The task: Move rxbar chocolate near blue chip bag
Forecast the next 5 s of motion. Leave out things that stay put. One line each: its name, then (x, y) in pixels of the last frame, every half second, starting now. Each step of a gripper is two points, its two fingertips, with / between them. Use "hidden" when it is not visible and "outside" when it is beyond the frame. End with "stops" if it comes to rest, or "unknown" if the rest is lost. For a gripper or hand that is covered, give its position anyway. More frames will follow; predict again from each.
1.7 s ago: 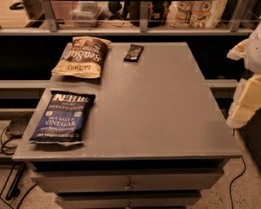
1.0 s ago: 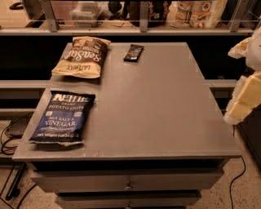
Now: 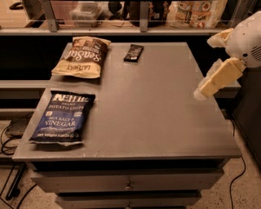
white robot gripper with yellow fingers: (197, 96)/(208, 42) (169, 86)/(188, 40) (150, 76)/(172, 38) (141, 69)/(163, 36) (137, 67)/(163, 37) (129, 62)/(160, 37) (123, 56)/(155, 37) (120, 52)/(150, 38) (118, 55)/(148, 41) (116, 57)/(145, 42) (116, 59)/(143, 44)

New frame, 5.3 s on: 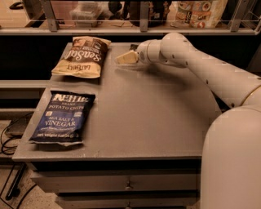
black chocolate rxbar: (134, 53) (134, 53) (134, 51) (129, 52) (127, 51) (127, 48) (126, 47) (123, 48) (121, 56) (120, 70) (119, 89)
white robot gripper with yellow fingers: (115, 61)/(142, 45) (120, 59)/(140, 48) (126, 54)/(137, 50) (123, 54)/(131, 50) (122, 53)/(130, 48) (123, 50)/(131, 45) (122, 49)/(129, 44) (120, 52)/(127, 46) (118, 60)/(124, 53) (117, 74)/(123, 66) (117, 93)/(123, 84)

